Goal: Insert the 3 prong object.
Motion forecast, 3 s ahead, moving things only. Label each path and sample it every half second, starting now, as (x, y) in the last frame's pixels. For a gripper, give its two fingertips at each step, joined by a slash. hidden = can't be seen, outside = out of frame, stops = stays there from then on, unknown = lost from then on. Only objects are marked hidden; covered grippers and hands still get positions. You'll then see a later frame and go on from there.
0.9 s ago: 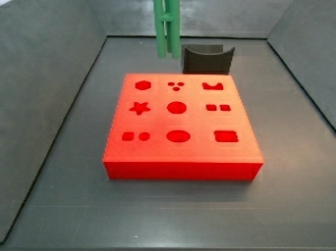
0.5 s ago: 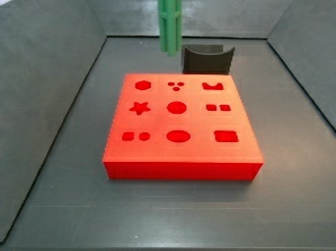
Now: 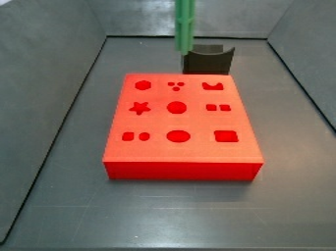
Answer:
green three-prong peg: (184, 26) (184, 32) (185, 36) (185, 39) (182, 40) (178, 43) (176, 51)
gripper: outside outside (196, 16)/(173, 16) (196, 19)/(173, 19) (193, 19)/(171, 20) (189, 23)/(167, 23) (187, 35)/(165, 35)

